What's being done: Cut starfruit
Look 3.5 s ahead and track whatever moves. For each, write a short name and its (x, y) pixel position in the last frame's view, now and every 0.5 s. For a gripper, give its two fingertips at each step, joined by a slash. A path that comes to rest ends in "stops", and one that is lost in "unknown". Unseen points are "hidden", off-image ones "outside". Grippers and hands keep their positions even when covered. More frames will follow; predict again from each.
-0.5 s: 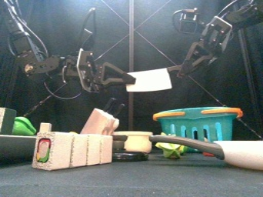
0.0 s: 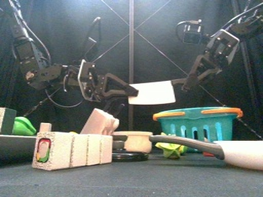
white toy cleaver with dark handle: (155, 92) (158, 102) (160, 111) (162, 121) (164, 124) (165, 128) (166, 133) (166, 136)
left gripper: (138, 93)/(137, 91) (140, 103)/(139, 101) (142, 113)/(141, 111) (145, 123)/(143, 121) (145, 125)/(144, 123) (146, 129)/(145, 126) (147, 135)/(146, 133) (148, 139)/(146, 136)
right gripper: (185, 91)/(182, 89) (189, 101)/(186, 99) (193, 111)/(190, 109) (196, 121)/(194, 119) (198, 125)/(195, 123) (200, 131)/(196, 129) (202, 137)/(198, 135) (203, 139)/(199, 137)

